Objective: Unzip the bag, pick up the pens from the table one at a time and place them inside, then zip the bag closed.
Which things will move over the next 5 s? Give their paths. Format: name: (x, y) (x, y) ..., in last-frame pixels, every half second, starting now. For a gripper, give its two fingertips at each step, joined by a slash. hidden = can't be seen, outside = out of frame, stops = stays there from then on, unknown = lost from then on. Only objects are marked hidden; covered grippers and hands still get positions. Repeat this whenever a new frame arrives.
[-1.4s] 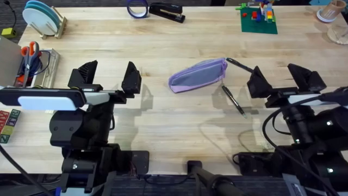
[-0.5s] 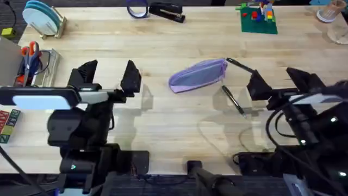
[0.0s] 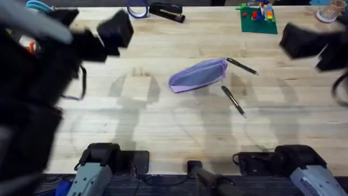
robot's left gripper: (77, 9)/(118, 9) outside (110, 36)/(143, 34) (126, 28)/(154, 50) (131, 24)/(154, 55) (132, 23)/(153, 57) (147, 45)/(158, 72) (168, 57)/(173, 80) (181, 70)/(183, 89) (182, 74)/(183, 86) (183, 79)/(183, 79)
robot's right gripper: (291, 23)/(338, 16) (303, 5)/outside (289, 27)/(331, 19) stops

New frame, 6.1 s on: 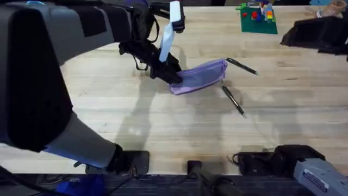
robot's right gripper: (286, 39)/(321, 47) (273, 60)/(303, 66) (268, 67)/(296, 67) (269, 61)/(296, 65) (261, 47)/(288, 50) (239, 54)/(263, 53) (222, 71)/(242, 69) (214, 70)/(232, 69) (213, 67)/(229, 67) (218, 67)/(224, 67) (221, 68)/(221, 68)

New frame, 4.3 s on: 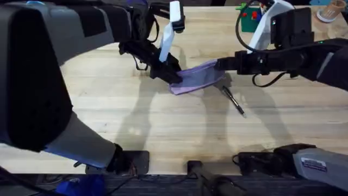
robot's right gripper: (216, 67)/(225, 67) (221, 68)/(221, 68) (222, 67)/(222, 67) (229, 58)/(229, 58) (230, 59)/(230, 59) (229, 59)/(229, 59) (214, 66)/(214, 66) (189, 70)/(189, 70) (177, 77)/(177, 76) (169, 82)/(182, 75) (181, 80)/(203, 68)

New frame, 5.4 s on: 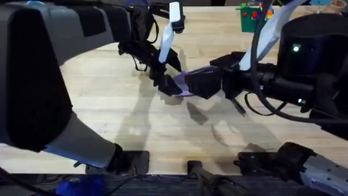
robot's left gripper: (181, 72)/(183, 89) (182, 71)/(184, 90) (175, 58)/(178, 76) (157, 30)/(163, 50) (155, 23)/(162, 45) stops
robot's right gripper: (187, 74)/(210, 62) (188, 77)/(211, 63) (195, 92)/(212, 66) (197, 94)/(211, 64) (204, 79)/(204, 79) (204, 68)/(204, 68) (205, 53)/(205, 53) (208, 54)/(208, 54) (213, 57)/(213, 57) (213, 60)/(213, 60) (208, 68)/(208, 68)

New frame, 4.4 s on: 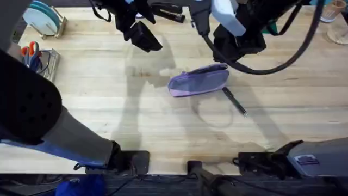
robot's right gripper: (213, 58)/(213, 58) (208, 66)/(208, 66) (206, 75)/(206, 75) (201, 74)/(201, 74) (200, 79)/(200, 79) (204, 90)/(196, 69) (205, 92)/(198, 71) (205, 85)/(200, 61) (224, 56)/(232, 24) (248, 48)/(270, 23) (258, 65)/(281, 42)

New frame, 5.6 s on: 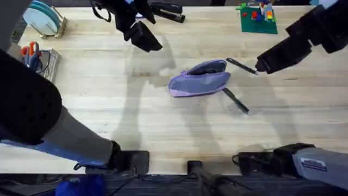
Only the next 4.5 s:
robot's right gripper: (258, 65)/(283, 47) (247, 74)/(271, 58) (241, 97)/(264, 82) (230, 105)/(251, 94) (229, 106)/(249, 95) (231, 106)/(251, 95) (231, 115)/(252, 104) (232, 114)/(249, 106) (239, 110)/(240, 109) (246, 110)/(246, 110)

